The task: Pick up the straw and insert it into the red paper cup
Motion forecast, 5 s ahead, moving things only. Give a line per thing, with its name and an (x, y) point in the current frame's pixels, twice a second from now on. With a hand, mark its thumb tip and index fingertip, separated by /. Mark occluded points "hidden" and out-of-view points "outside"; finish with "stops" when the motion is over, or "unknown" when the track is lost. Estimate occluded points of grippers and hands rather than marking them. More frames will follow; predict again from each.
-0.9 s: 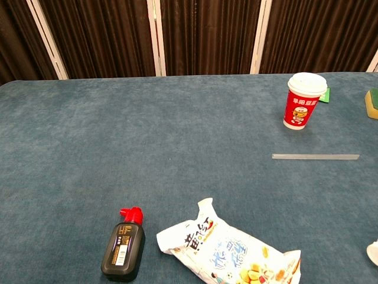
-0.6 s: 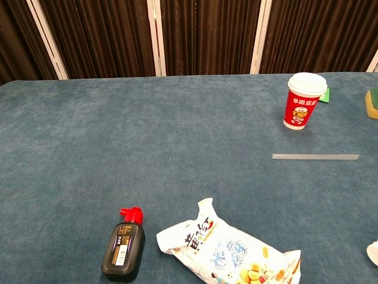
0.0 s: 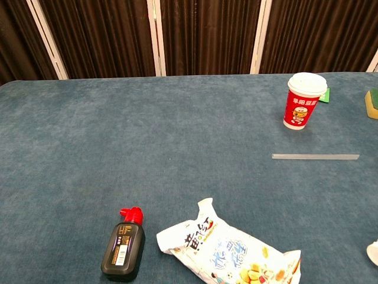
clear plastic straw: (315, 157) (315, 157) (315, 157) (315, 157) (315, 157) (315, 157) (315, 157) (316, 157) (314, 153) (339, 112) (359, 35)
five-fingered robot hand: outside outside (333, 132)/(326, 119) (323, 144)/(319, 133) (317, 151)/(314, 141) (315, 157)/(312, 147) (313, 159)/(311, 149) (313, 160)/(312, 153) (311, 155)/(311, 150) (338, 114)/(337, 109) outside

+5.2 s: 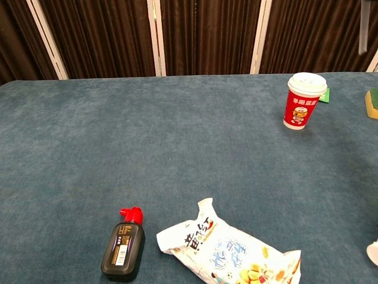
clear plastic straw: (366, 1) (343, 0) (338, 13) (327, 29) (324, 35) (322, 42) (317, 56) (307, 91) stops
five-fingered robot hand: outside outside (335, 14)/(339, 12) (325, 31)/(328, 29) (321, 37)/(325, 35) (320, 42)/(324, 41) (319, 49)/(321, 47) (322, 47)/(318, 44) (330, 32)/(328, 28) outside outside

